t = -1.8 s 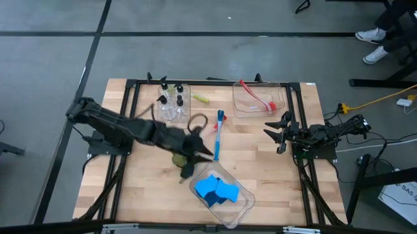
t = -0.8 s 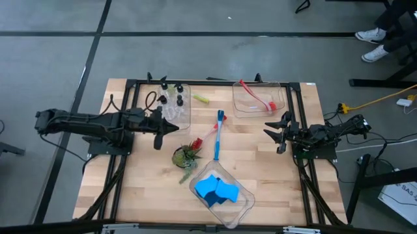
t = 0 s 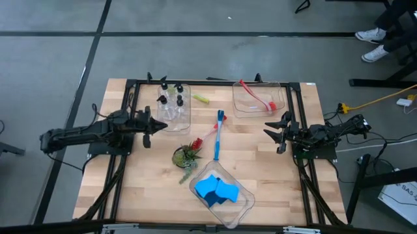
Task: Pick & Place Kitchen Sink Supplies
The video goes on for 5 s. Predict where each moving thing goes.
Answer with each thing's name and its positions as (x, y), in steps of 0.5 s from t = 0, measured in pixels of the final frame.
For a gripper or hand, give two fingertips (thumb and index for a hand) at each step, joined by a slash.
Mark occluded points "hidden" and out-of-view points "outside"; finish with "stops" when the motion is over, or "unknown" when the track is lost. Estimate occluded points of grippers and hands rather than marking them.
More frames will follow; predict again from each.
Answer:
robot's right gripper: (264, 130)/(265, 124) (264, 130)/(265, 124) (264, 130)/(265, 124) (264, 130)/(265, 124) (264, 130)/(265, 124) (264, 130)/(265, 124) (266, 123)/(268, 116) (247, 118)/(250, 110) (218, 101)/(222, 95) (203, 94)/(206, 88) (204, 97)/(209, 88)

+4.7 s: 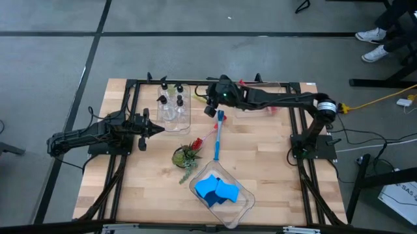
robot's right gripper: (204, 95)/(207, 89) (205, 100)/(210, 91) (206, 107)/(209, 97) (209, 105)/(211, 95) (201, 105)/(203, 96) (205, 103)/(209, 95) (203, 102)/(206, 94) (199, 100)/(205, 94) (201, 98)/(207, 93) (202, 98)/(209, 94) (204, 100)/(210, 95)

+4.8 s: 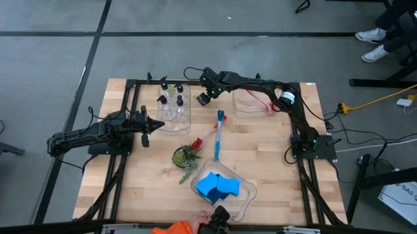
green dish brush: (191, 94) (190, 94) (190, 94) (190, 94) (192, 93) (196, 93) (203, 92) (213, 97) (226, 102) (239, 96) (252, 92)
hand on the left: (208, 222)/(210, 216) (205, 224)/(210, 218) (203, 226)/(208, 220) (204, 225)/(209, 220) (208, 224)/(212, 219) (214, 223)/(216, 218) (223, 225)/(224, 221) (235, 231)/(240, 227) (244, 233)/(249, 232) outside outside
robot's right gripper: (203, 99)/(210, 94) (205, 101)/(211, 95) (206, 102)/(211, 95) (208, 100)/(210, 98) (212, 101)/(212, 101) (217, 102)/(217, 102) (222, 96)/(222, 96) (230, 92)/(230, 92) (246, 92)/(246, 92) (255, 86)/(255, 86) (271, 78)/(271, 78)

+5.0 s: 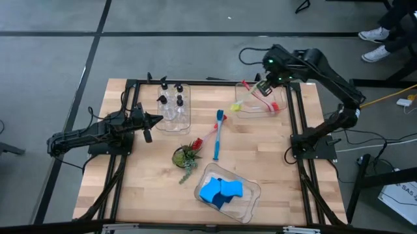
green dish brush: (251, 93) (262, 81) (266, 84) (259, 90) (249, 101) (246, 105) stops
red dish brush: (260, 98) (260, 98) (260, 98) (258, 98) (252, 99) (246, 99) stops
clear plastic container: (261, 100) (261, 100) (261, 100) (258, 100) (252, 100) (246, 101) stops
robot's right gripper: (270, 79)/(270, 79) (282, 71)/(282, 71) (286, 68)/(286, 68) (276, 79)/(276, 79) (269, 97)/(270, 96) (265, 98)/(270, 95) (250, 94)/(259, 87) (231, 106)/(239, 98) (226, 127)/(231, 116) (222, 148)/(226, 138) (218, 147)/(225, 139)

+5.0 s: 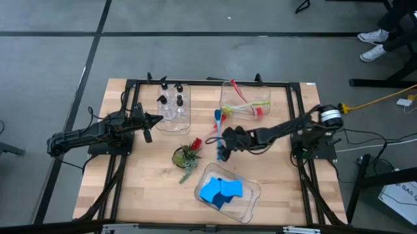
blue dish brush: (219, 133) (220, 133) (221, 133) (222, 134) (221, 134) (221, 133) (221, 134) (223, 136) (227, 134) (235, 125) (247, 112)
robot's right gripper: (217, 147)/(223, 139) (209, 138)/(217, 132) (215, 137)/(219, 133) (216, 139)/(219, 136) (221, 138)/(226, 132) (218, 137)/(226, 131) (219, 135)/(223, 131) (223, 138)/(224, 136) (223, 135)/(224, 133) (231, 128)/(231, 126) (244, 116)/(244, 114)

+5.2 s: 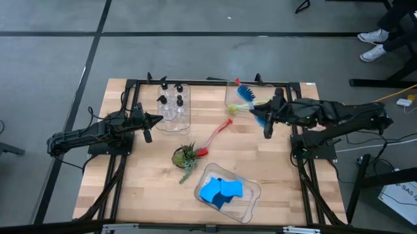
blue dish brush: (253, 107) (259, 90) (252, 91) (250, 94) (249, 97) (248, 99) stops
robot's right gripper: (250, 109)/(251, 107) (258, 89)/(259, 87) (250, 91)/(251, 89) (249, 95)/(250, 93) (248, 97)/(250, 96) (246, 99)/(252, 94) (243, 91)/(250, 83) (231, 116)/(231, 104) (221, 137)/(217, 126) (215, 148)/(211, 138) (209, 148)/(205, 138)

